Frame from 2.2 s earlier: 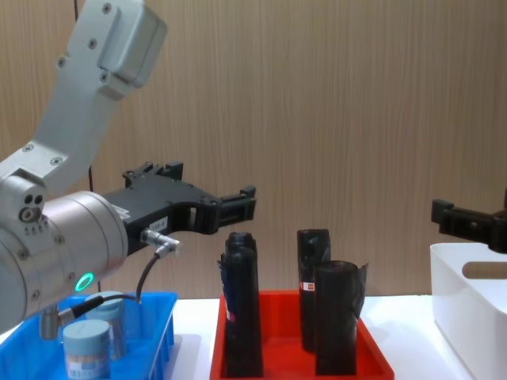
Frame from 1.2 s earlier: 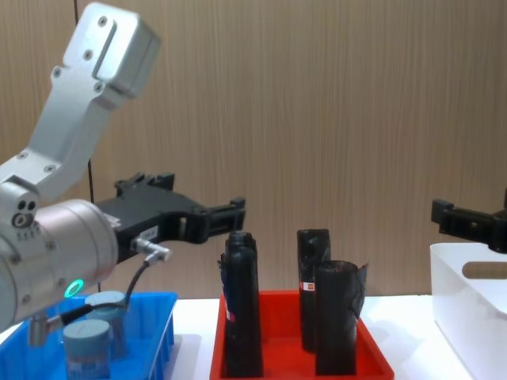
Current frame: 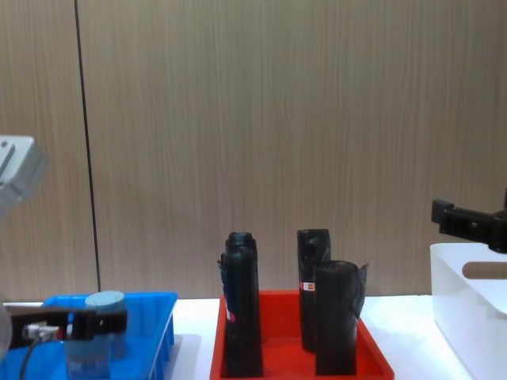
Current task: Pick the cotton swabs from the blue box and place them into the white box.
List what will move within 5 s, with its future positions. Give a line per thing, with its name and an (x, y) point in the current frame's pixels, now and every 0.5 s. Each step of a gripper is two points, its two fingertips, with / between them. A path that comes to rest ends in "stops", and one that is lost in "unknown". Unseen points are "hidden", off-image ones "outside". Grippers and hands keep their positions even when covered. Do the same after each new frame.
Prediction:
cotton swab jar with light blue lid: (87, 358) (87, 358) (87, 358) (89, 354) (93, 345) (97, 337) (118, 296) (150, 262) (182, 249) (214, 251) (218, 252)
left gripper: (63, 313)/(122, 320) (61, 330)/(112, 340) (67, 335)/(110, 347) (75, 330)/(113, 341) (81, 320)/(116, 329) (86, 309)/(118, 317) (107, 269)/(139, 278) (138, 236)/(170, 244) (171, 221)/(199, 231) (204, 218)/(224, 230) (206, 218)/(226, 229)

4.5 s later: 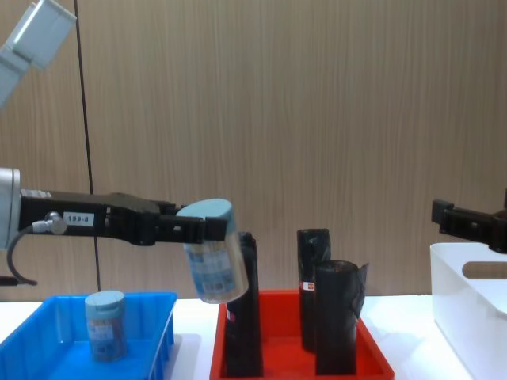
right gripper: (436, 211)/(505, 198) (434, 211)/(505, 198) (432, 211)/(504, 197) (415, 216)/(481, 197) (379, 230)/(434, 203) (321, 258)/(368, 227) (270, 283)/(312, 248) (236, 290)/(278, 256) (213, 287)/(256, 254) (192, 283)/(235, 250) (192, 280)/(219, 257)

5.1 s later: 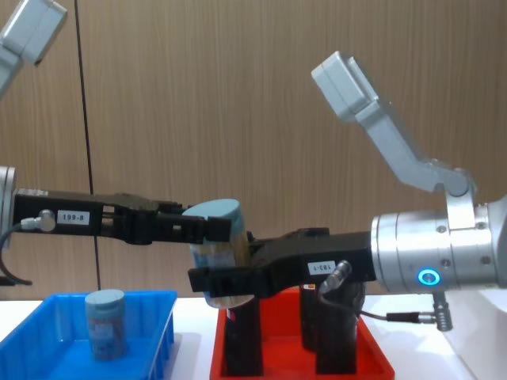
cotton swab jar with light blue lid: (221, 253) (230, 248) (296, 215) (379, 177) (458, 163) (496, 197) hidden hidden hidden hidden hidden
left gripper: (209, 217)/(229, 230) (202, 211)/(231, 232) (202, 211)/(231, 232) (202, 211)/(231, 232) (202, 211)/(231, 232) (202, 211)/(231, 232) (202, 211)/(231, 232) (202, 211)/(231, 232) (203, 212)/(237, 234) (204, 212)/(247, 236) (206, 212)/(257, 239)
right gripper: (192, 279)/(216, 258) (200, 274)/(224, 253) (270, 238)/(291, 222) (352, 198)/(375, 184) (431, 182)/(456, 170) (485, 209)/(495, 198) outside outside outside outside (455, 241)/(505, 234)

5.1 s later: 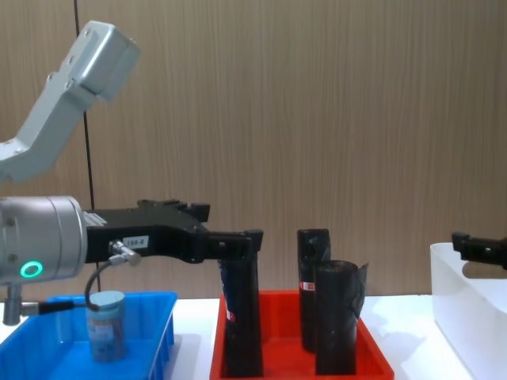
left gripper: (206, 212)/(259, 240) (200, 200)/(260, 228) (189, 183)/(257, 210) (180, 171)/(252, 196) stops
right gripper: (455, 241)/(505, 234) (442, 225)/(505, 212) (436, 213)/(505, 200) (436, 211)/(505, 198) (434, 212)/(505, 199) (417, 234)/(484, 218) (390, 258)/(452, 240) (365, 272)/(424, 253) (342, 280)/(398, 261) (318, 289)/(372, 269) (304, 287)/(357, 268)

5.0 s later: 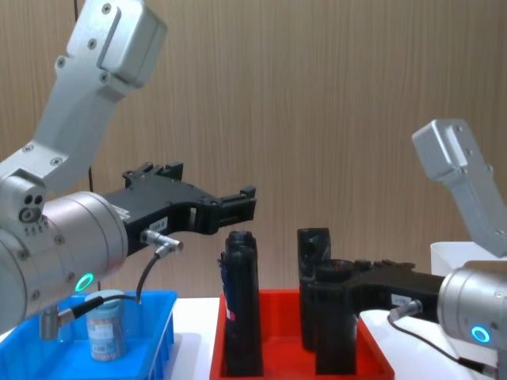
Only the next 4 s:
black garbage bag roll: (337, 317) (337, 317) (346, 273) (355, 222) (401, 171) (474, 160) (505, 180) hidden hidden
right gripper: (304, 287)/(357, 268) (306, 282)/(347, 268) (317, 229)/(356, 216) (329, 169)/(368, 157) (377, 115)/(416, 104) (452, 107)/(485, 97) (496, 135)/(505, 126) (499, 154)/(505, 145) (501, 165)/(505, 157)

